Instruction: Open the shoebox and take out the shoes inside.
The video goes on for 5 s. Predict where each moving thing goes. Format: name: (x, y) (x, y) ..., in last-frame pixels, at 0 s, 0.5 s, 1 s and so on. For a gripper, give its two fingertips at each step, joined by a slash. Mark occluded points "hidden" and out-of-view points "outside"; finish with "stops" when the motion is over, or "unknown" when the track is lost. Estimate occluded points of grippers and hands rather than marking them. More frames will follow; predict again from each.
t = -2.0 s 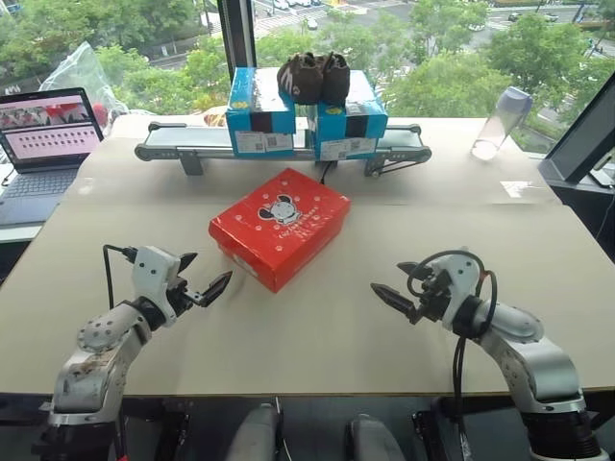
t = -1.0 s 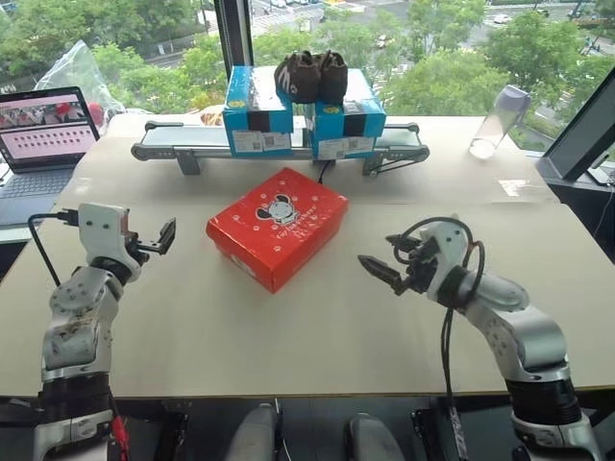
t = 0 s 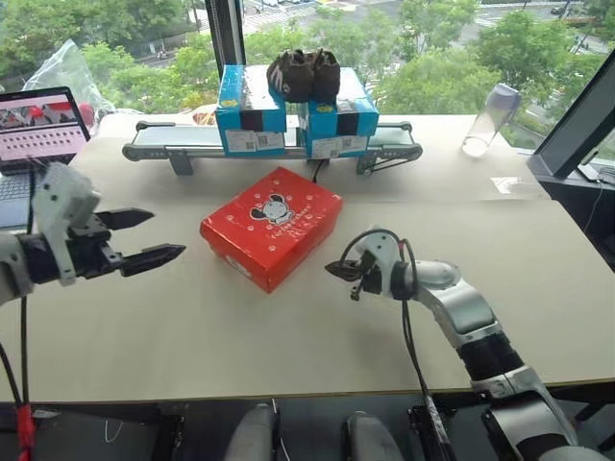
red shoebox: (271, 229) (267, 227) (258, 227) (258, 227) (252, 227) (254, 227) (259, 225) (260, 225) (265, 224) (279, 223) (296, 232)
left gripper: (156, 214)/(186, 247) (147, 197)/(178, 234) (152, 201)/(183, 238) (158, 203)/(189, 240) (157, 193)/(191, 227) (145, 180)/(182, 210) (124, 166)/(162, 189) (145, 197)/(155, 204) (193, 219)/(195, 224) (224, 227)/(226, 231) (248, 239)/(249, 244)
right gripper: (324, 267)/(327, 265) (295, 243)/(298, 240) (188, 127)/(191, 124) (208, 123)/(212, 121) (294, 227)/(297, 224) (321, 262)/(324, 259) (355, 251)/(358, 249) (363, 250)/(366, 247) (353, 249)/(356, 246) (321, 243)/(324, 240) (330, 247)/(333, 244)

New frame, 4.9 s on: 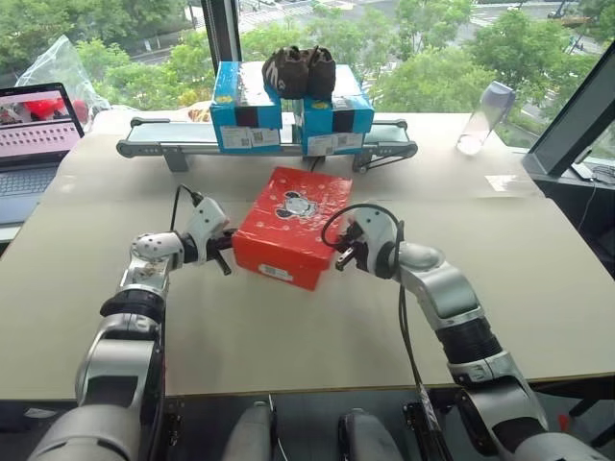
red shoebox: (293, 229) (308, 248) (319, 265) (321, 268) (321, 268) (307, 263) (276, 250) (271, 262) stops
left gripper: (244, 232)/(246, 237) (262, 266)/(263, 271) (256, 260)/(258, 264) (230, 222)/(238, 251) (211, 219)/(219, 269) (181, 226)/(192, 279) (158, 221)/(175, 287) (184, 236)/(198, 301) (218, 236)/(225, 293) stops
right gripper: (325, 245)/(328, 242) (353, 257)/(355, 254) (369, 273)/(372, 270) (407, 270)/(410, 268) (385, 287)/(387, 284) (348, 257)/(349, 254) (246, 219)/(248, 216) (272, 194)/(279, 185) (308, 243)/(321, 216) (307, 261)/(319, 237) (313, 261)/(318, 249)

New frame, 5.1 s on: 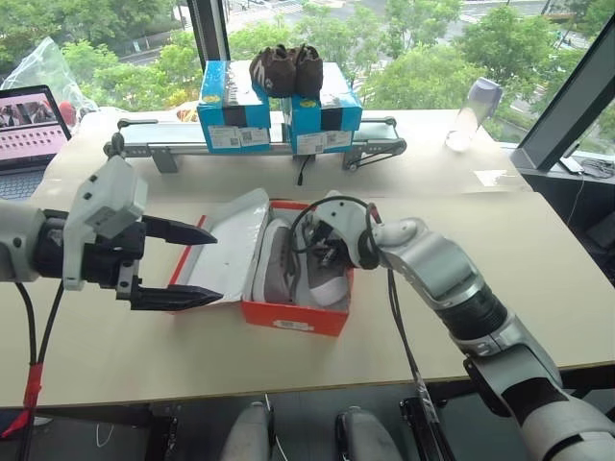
red shoebox: (269, 264) (273, 265) (276, 264) (268, 265) (271, 264) (270, 264) (268, 265) (268, 265) (265, 261) (269, 250) (278, 254)
grey sneaker with white sole: (326, 261) (341, 233) (412, 175) (446, 245) (450, 259) (451, 270) hidden (447, 265) stops
grey sneaker with white sole: (276, 264) (281, 265) (284, 264) (275, 266) (278, 265) (278, 265) (275, 266) (275, 266) (273, 254) (315, 226) (373, 211)
left gripper: (218, 241)/(224, 296) (225, 238)/(230, 292) (238, 235)/(241, 286) (239, 232)/(240, 284) (229, 234)/(232, 284) (221, 236)/(226, 286) (212, 240)/(219, 289) (209, 243)/(218, 293) (209, 241)/(218, 291) (219, 239)/(226, 289) (229, 238)/(233, 287)
right gripper: (315, 261)/(318, 252) (328, 217)/(331, 210) (410, 155)/(413, 148) (430, 230)/(433, 223) (356, 239)/(363, 232) (294, 256)/(307, 249) (283, 272)/(287, 262) (282, 272)/(283, 267) (283, 249)/(285, 244) (328, 222)/(330, 217) (390, 209)/(391, 204)

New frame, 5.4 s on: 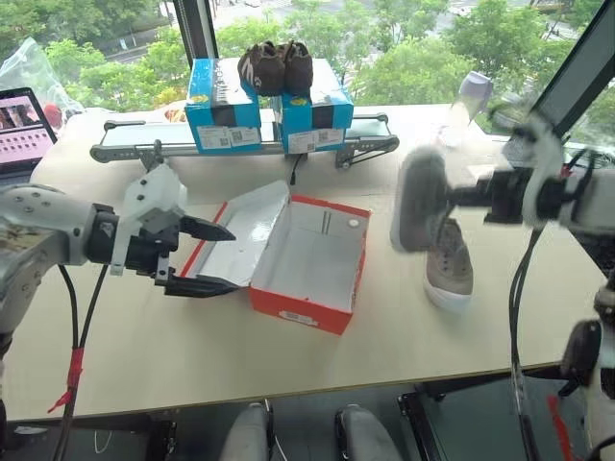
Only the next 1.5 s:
grey sneaker with white sole: (420, 200) (413, 241) (410, 255) (407, 269)
left gripper: (236, 238)/(239, 286) (216, 238)/(228, 277) (189, 239)/(211, 264) (161, 239)/(194, 252)
right gripper: (439, 199)/(440, 194) (436, 220)/(443, 219) (443, 216)/(457, 219) (449, 212)/(471, 219)

